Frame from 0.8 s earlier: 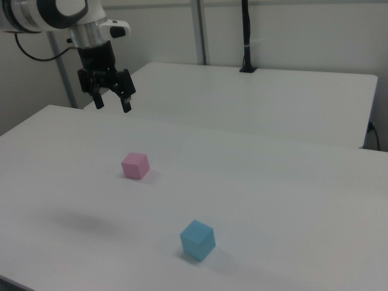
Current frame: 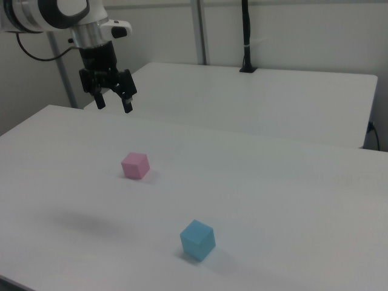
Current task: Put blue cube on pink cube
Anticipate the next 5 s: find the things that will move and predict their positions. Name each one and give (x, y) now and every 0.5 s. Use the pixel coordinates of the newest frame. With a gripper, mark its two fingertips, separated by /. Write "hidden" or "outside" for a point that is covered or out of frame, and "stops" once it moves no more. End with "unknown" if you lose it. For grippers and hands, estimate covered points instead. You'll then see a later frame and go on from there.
blue cube: (198, 241) (198, 241) (198, 241) (198, 241) (198, 241) (198, 241) (198, 241) (197, 239) (195, 228) (192, 217) (178, 170)
gripper: (129, 112)/(104, 109) (129, 113)/(104, 110) (138, 114)/(113, 110) (175, 131)/(148, 123) (185, 162)/(158, 151) (201, 217)/(175, 203) (207, 237)/(183, 222) (213, 247)/(188, 233) (211, 249)/(194, 241) (206, 230)/(187, 223) (191, 165)/(170, 160)

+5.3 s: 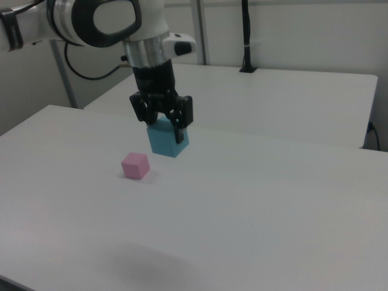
blue cube: (168, 137) (146, 129) (124, 121) (123, 128) (128, 138) (131, 145) (130, 148) stops
gripper: (179, 141)/(159, 138) (139, 124)/(119, 124) (124, 121)/(107, 121) (135, 137)/(121, 136) (139, 146)/(125, 145) (140, 150)/(125, 149) (139, 153)/(125, 151) (141, 152)/(120, 150) (140, 137)/(118, 135) (129, 107)/(105, 104) (137, 101)/(112, 98)

